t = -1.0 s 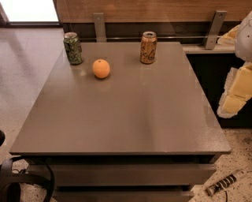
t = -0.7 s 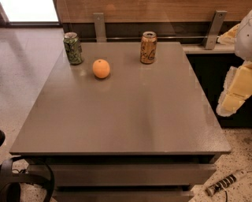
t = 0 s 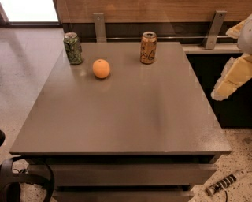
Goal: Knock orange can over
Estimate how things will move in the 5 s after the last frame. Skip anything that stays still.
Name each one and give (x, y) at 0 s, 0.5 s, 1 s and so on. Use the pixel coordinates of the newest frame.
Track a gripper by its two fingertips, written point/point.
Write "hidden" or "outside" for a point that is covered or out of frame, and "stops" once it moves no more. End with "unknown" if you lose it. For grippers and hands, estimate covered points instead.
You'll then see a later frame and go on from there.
robot gripper: (215, 97)/(227, 33) (201, 81)/(226, 30) (185, 58)/(219, 21) (176, 52)/(209, 19) (174, 51)/(206, 20) (164, 48)/(193, 21) (155, 48)/(181, 24) (148, 50)/(173, 28) (142, 51)/(167, 35) (138, 51)/(159, 37) (137, 49)/(146, 41)

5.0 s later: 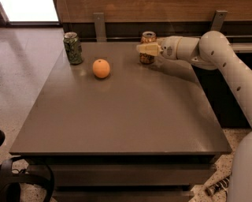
orange can: (148, 48) (146, 48) (145, 48) (150, 46) (158, 43) (158, 46) (158, 52) (156, 57) (153, 63) stops
robot gripper: (137, 49)/(146, 41) (138, 47)/(143, 42) (138, 47)/(142, 42) (142, 46)/(146, 40) (149, 45)/(152, 39) (150, 50)/(153, 43) (150, 56)/(154, 49) (147, 63)/(152, 54) (145, 69)/(151, 60) stops

